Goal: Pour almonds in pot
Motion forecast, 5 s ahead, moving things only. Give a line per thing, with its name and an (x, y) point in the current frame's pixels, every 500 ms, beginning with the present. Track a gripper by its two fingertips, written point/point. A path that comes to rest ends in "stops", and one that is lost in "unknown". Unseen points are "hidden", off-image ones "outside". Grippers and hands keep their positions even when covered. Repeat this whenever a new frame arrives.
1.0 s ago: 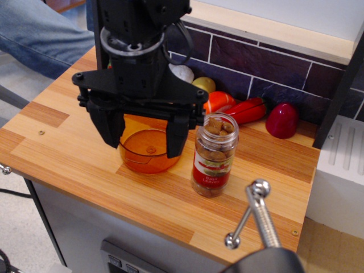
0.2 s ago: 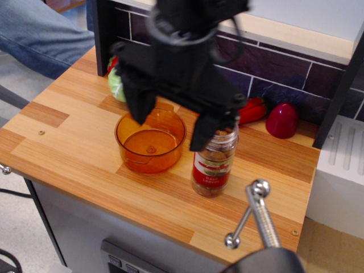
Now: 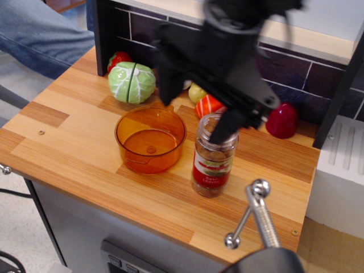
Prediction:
clear almond jar with red label: (214, 156) (214, 156) (214, 156) (214, 156) (212, 158) (193, 164) (197, 162) (209, 140) (209, 115) (219, 114) (226, 117)
black robot gripper: (166, 104)/(216, 143) (213, 83)/(235, 135) (237, 104)/(246, 151) (238, 122)/(245, 159) (220, 137)/(220, 177) (196, 150)/(192, 191) (200, 150)/(201, 188) (222, 123)/(226, 158) (226, 92)/(229, 120) (234, 92)/(238, 119) (241, 93)/(246, 119)

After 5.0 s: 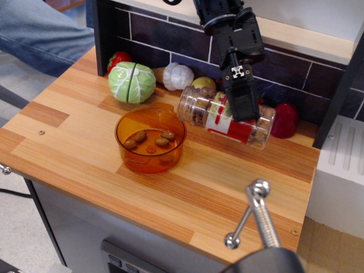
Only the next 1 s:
clear almond jar with red label: (226, 117) (222, 114) (217, 105)
black robot gripper: (241, 93)/(246, 119) (236, 89)/(242, 115) (230, 80)/(235, 105)

